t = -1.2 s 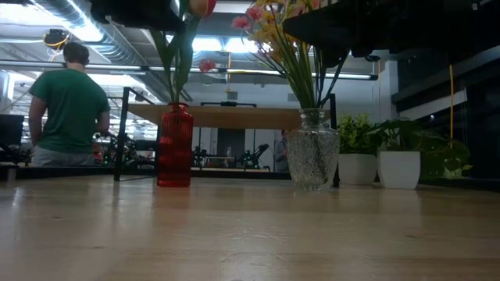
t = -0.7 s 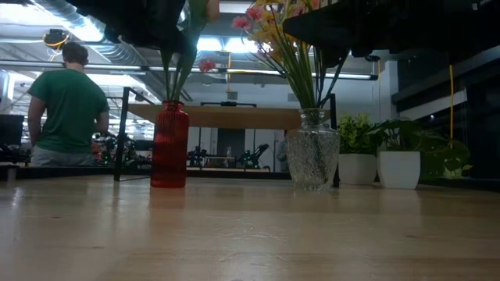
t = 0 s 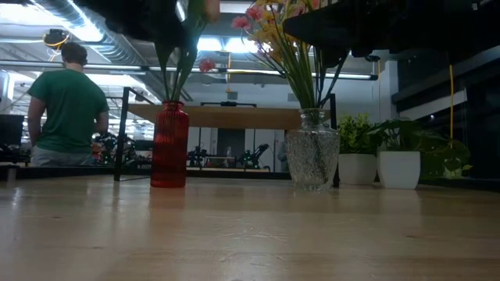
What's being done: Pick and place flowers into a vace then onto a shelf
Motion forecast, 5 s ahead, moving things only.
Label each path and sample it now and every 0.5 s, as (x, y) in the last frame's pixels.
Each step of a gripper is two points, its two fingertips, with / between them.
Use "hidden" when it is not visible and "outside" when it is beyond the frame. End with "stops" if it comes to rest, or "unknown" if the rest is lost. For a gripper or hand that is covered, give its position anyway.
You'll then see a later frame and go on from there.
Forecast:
robot's left gripper: (185, 43)/(195, 44) (188, 5)/(196, 4) outside outside (75, 15)/(75, 15) (97, 18)/(97, 18) (114, 36)/(114, 36) (125, 55)/(125, 55) (134, 63)/(134, 63) (138, 67)/(137, 67) (138, 67)/(137, 67)
robot's right gripper: (283, 31)/(283, 31) (283, 30)/(283, 31) (286, 23)/(286, 24) outside (374, 7)/(374, 7) (397, 26)/(397, 27) (408, 34)/(408, 34) (411, 46)/(411, 46) (415, 47)/(415, 47) (416, 50)/(413, 51) (416, 50)/(413, 51)

